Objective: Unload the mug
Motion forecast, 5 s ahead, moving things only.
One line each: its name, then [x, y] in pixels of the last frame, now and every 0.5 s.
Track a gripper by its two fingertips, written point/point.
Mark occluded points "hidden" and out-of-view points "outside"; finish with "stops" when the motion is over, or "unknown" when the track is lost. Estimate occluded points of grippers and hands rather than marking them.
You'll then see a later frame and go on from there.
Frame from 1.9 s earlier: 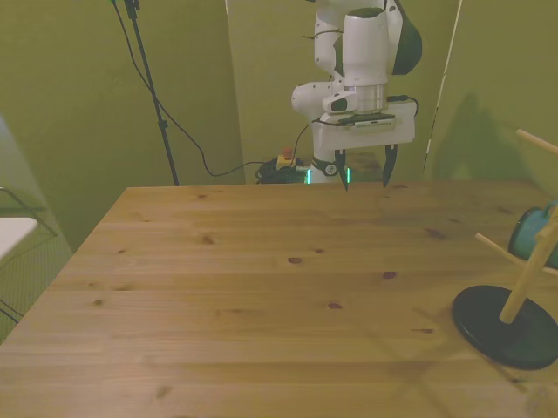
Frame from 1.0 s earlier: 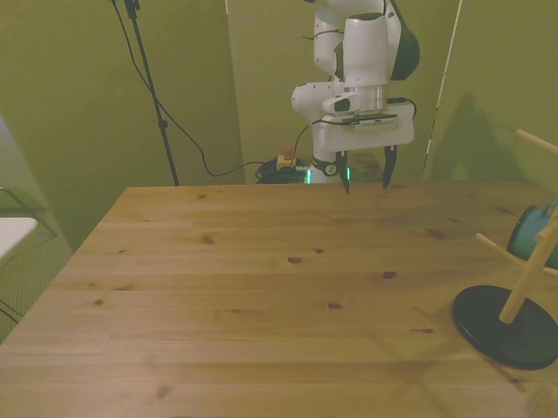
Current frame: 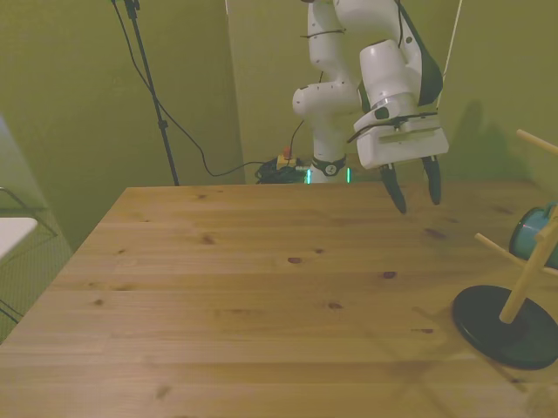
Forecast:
gripper: [405, 208]/[436, 200] [437, 214]/[466, 205] [464, 221]/[493, 212] [480, 231]/[507, 221] [498, 220]/[521, 210] [523, 205]/[544, 196] [515, 208]/[539, 197] [507, 218]/[530, 204] [518, 224]/[534, 208] [521, 226]/[534, 212] [528, 236]/[536, 221]

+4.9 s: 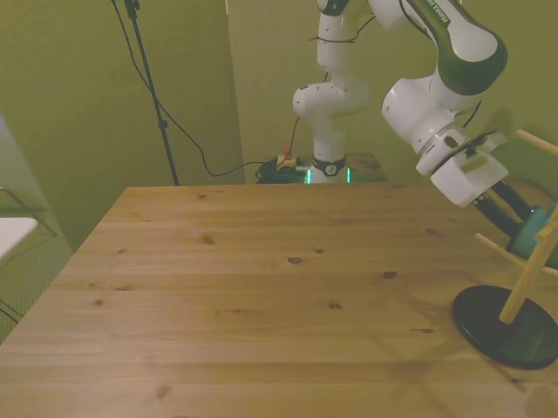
blue enamel mug: [541, 237] [541, 237] [540, 237] [540, 237] [541, 237] [542, 233] [542, 225] [542, 217] [537, 209] [534, 197] [532, 171]
gripper: [523, 237]/[533, 222] [539, 235]/[542, 222] [552, 234]/[554, 221] [553, 234]/[555, 222] [554, 231]/[555, 225] [554, 228]/[554, 228] [555, 226]/[555, 226] [555, 215]/[555, 215] [545, 205]/[545, 205] [534, 199]/[534, 199] [539, 165]/[539, 165]

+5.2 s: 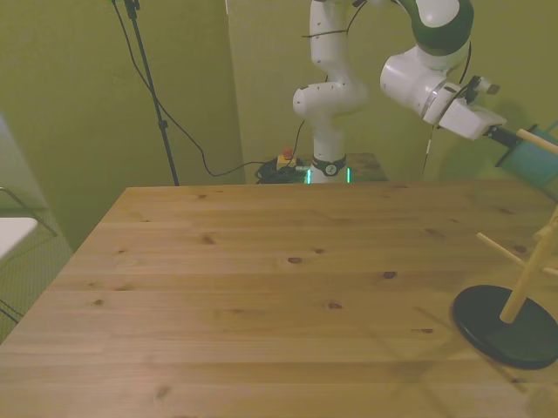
blue enamel mug: [532, 158] [508, 137] [487, 141] [451, 159] [423, 173] [411, 187] [407, 196] [407, 199] [412, 198] [403, 196] [387, 199]
gripper: [539, 155]/[539, 155] [520, 136]/[520, 136] [500, 139]/[500, 139] [467, 155]/[467, 155] [443, 166]/[443, 166] [420, 188]/[420, 188] [426, 188]/[426, 188] [427, 194]/[427, 194] [431, 193]/[431, 193] [425, 190]/[425, 190] [409, 191]/[409, 191]

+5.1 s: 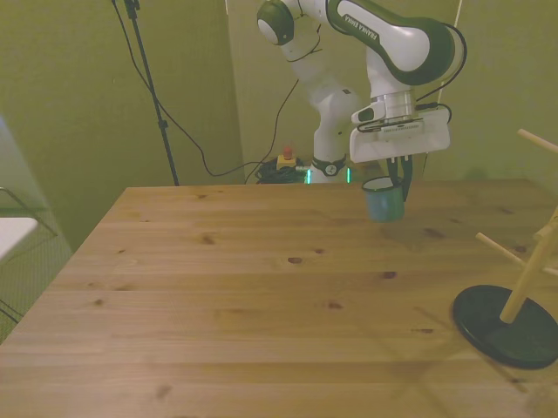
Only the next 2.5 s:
blue enamel mug: [384, 199] [369, 212] [366, 219] stops
gripper: [405, 196]/[405, 196] [386, 215]/[386, 215] [385, 224]/[385, 224] [378, 228]/[382, 228] [374, 218]/[394, 219] [367, 187]/[403, 187]

